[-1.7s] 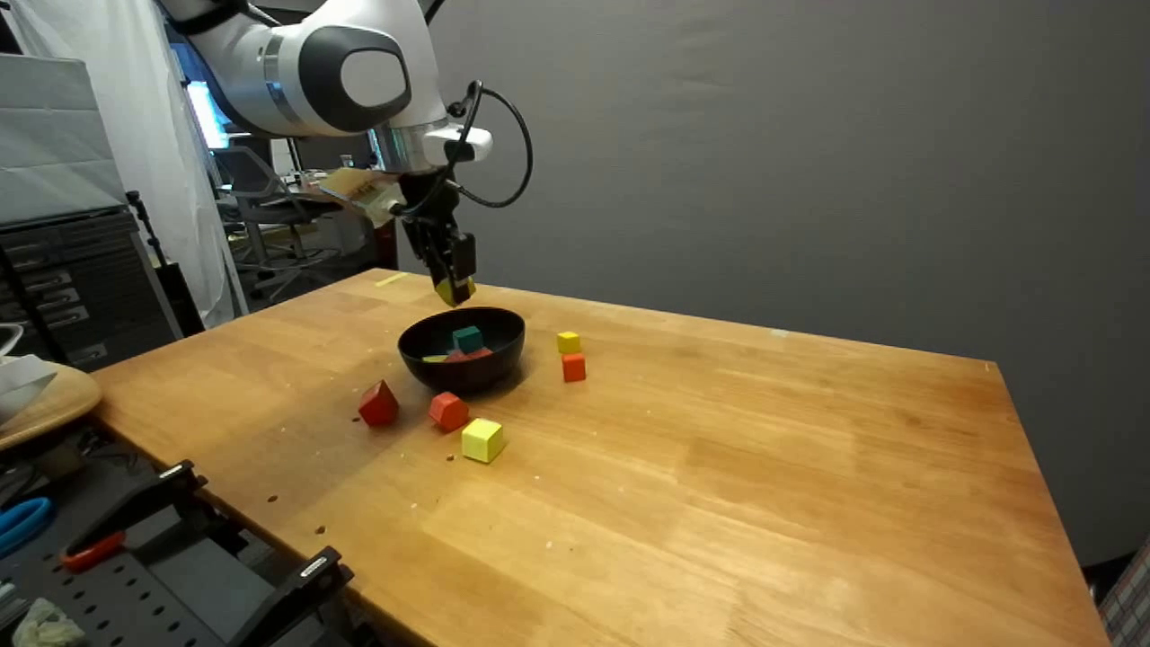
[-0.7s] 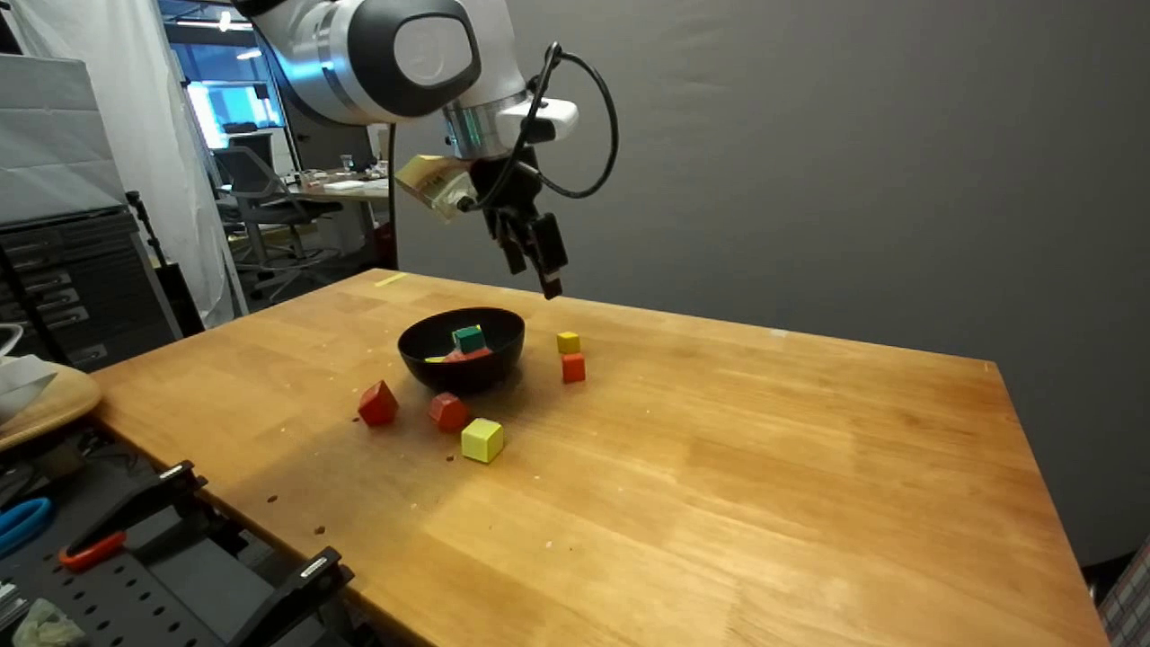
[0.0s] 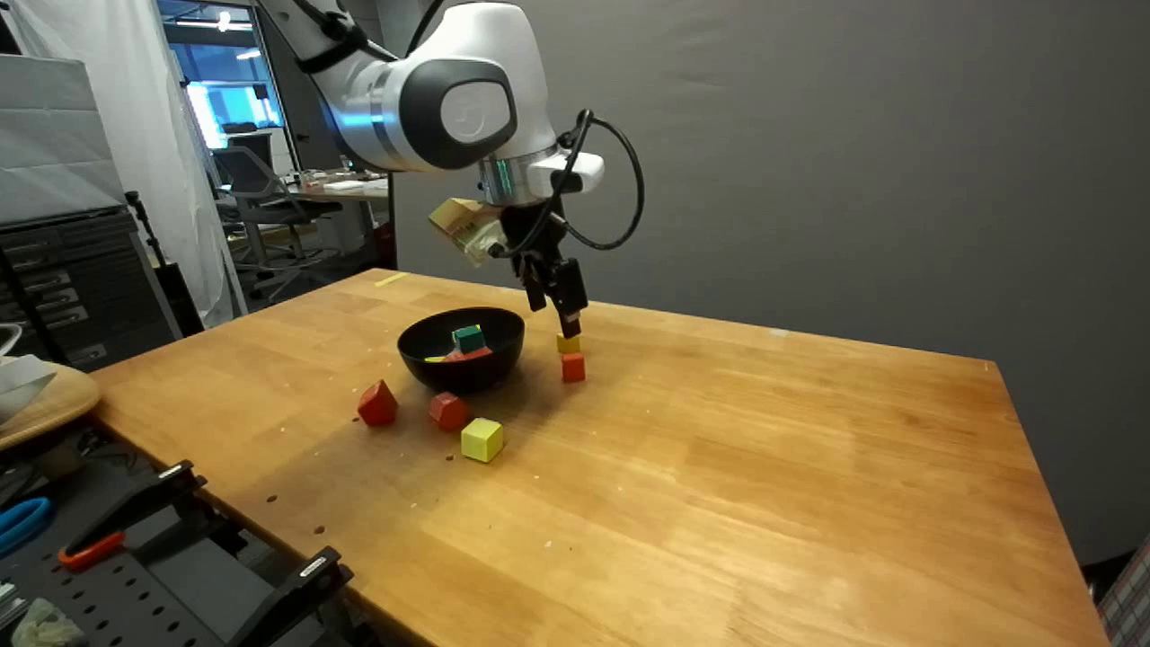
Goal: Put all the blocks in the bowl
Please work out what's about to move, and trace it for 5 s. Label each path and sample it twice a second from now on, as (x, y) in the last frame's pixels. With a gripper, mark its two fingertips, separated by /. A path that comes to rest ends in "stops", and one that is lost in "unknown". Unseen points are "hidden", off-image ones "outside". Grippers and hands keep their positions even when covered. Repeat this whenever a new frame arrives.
small red cube: (573, 368) (573, 370) (561, 337) (519, 297) (457, 313) (440, 358) stops
small yellow cube: (568, 341) hidden hidden (568, 341) (568, 341) (568, 341) (568, 341) (568, 341) (568, 341) (553, 321) (492, 293)
gripper: (573, 335)/(540, 311) (590, 365)/(570, 349) (579, 380)/(573, 373) (529, 289)/(521, 284) (462, 314)/(453, 308) (525, 295)/(498, 279) (584, 301)/(551, 283) (586, 345)/(555, 323) (587, 354)/(565, 338) (572, 342)/(565, 337) (509, 280)/(502, 276)

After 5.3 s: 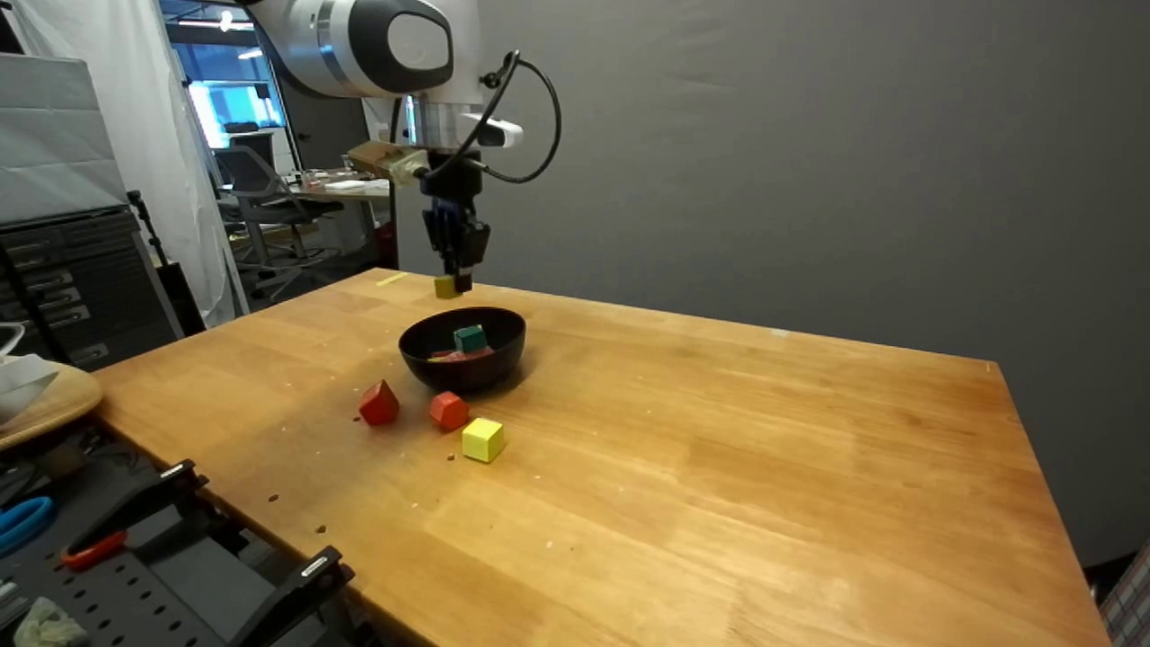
small yellow cube: (446, 286) (458, 326) (462, 340) stops
red wedge block: (377, 404) (377, 404) (377, 404) (377, 404) (374, 404) (349, 398) (344, 331) (427, 292) (423, 345) stops
gripper: (465, 291)/(456, 286) (436, 321)/(412, 304) (348, 360)/(338, 332) (356, 407)/(351, 370) (367, 427)/(362, 399) (334, 422)/(328, 404) (337, 343)/(325, 336) (439, 298)/(424, 292) (456, 302)/(428, 286) (462, 307)/(410, 303) (428, 332)/(372, 325)

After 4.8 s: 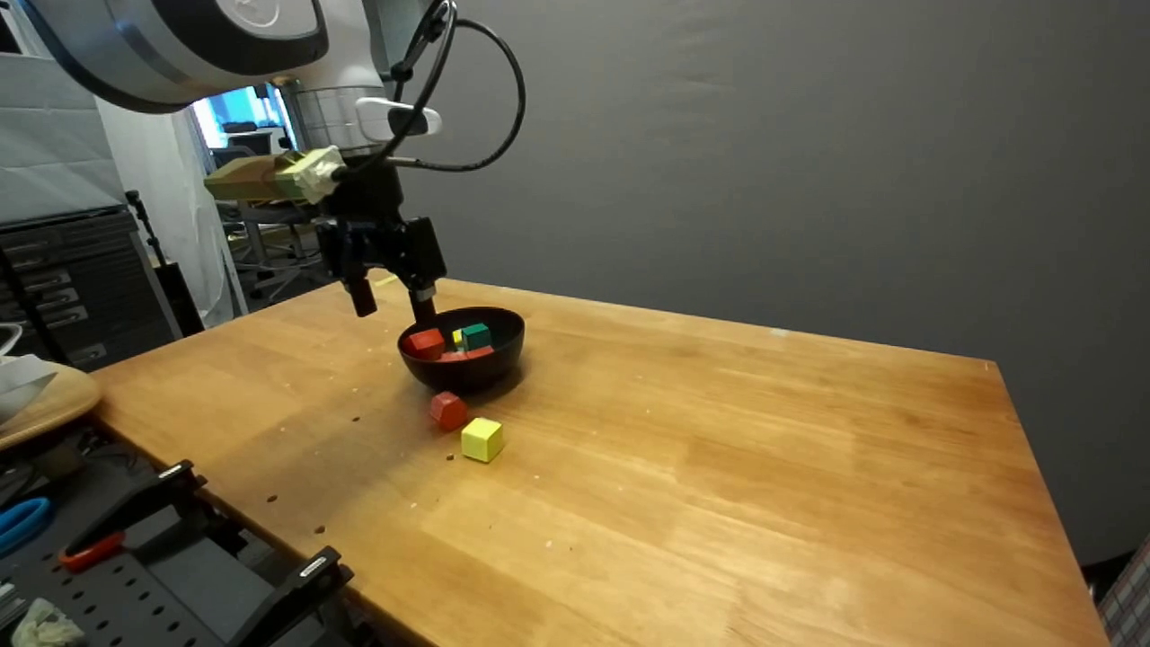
small yellow cube: (462, 340) hidden hidden hidden hidden hidden hidden (433, 336) (433, 336) hidden hidden
red hexagonal block: (447, 412) (447, 412) (447, 412) (447, 412) (448, 408) (454, 377) (460, 347) (475, 334) (487, 338) hidden hidden
gripper: (428, 321)/(371, 315) (441, 367)/(386, 357) (471, 401)/(419, 389) (462, 413)/(436, 406) (458, 414)/(440, 408) (455, 349)/(437, 346) (456, 287)/(437, 286) (477, 292)/(432, 287) (470, 343)/(419, 335) (500, 400)/(439, 396) (510, 447)/(444, 436)

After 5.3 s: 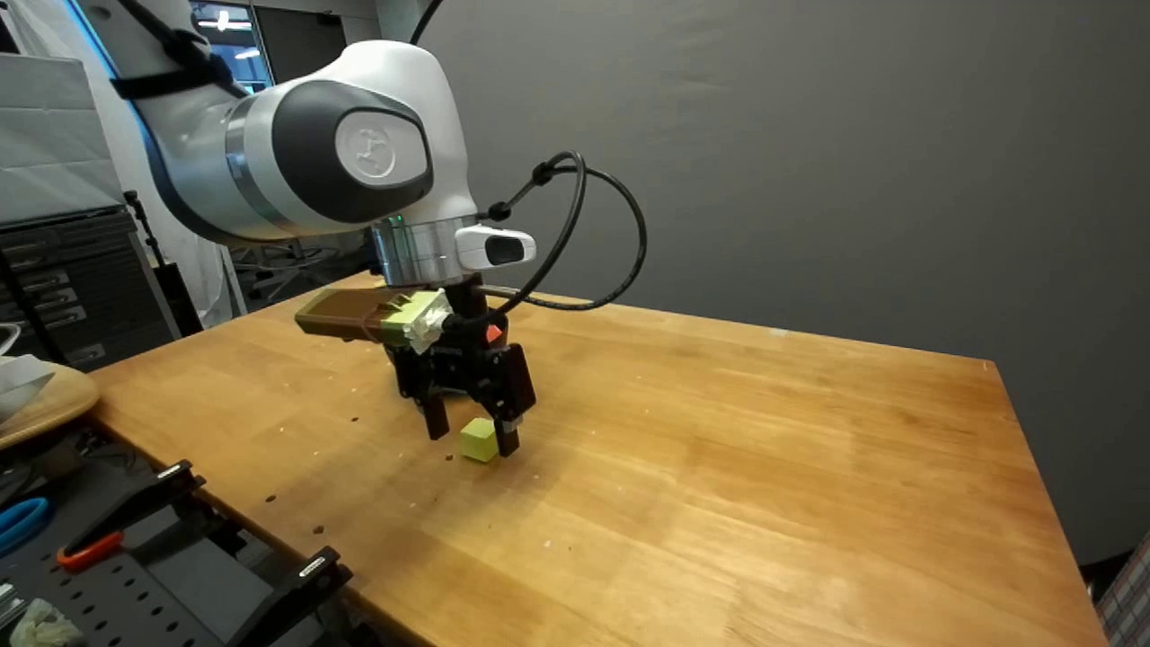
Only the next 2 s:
large pale yellow cube: (482, 440) (482, 440) (475, 437) (455, 376) (434, 306)
gripper: (510, 451)/(444, 437) (488, 454)/(431, 439) (486, 456)/(460, 448) (480, 411)/(450, 413) (447, 295)/(421, 301)

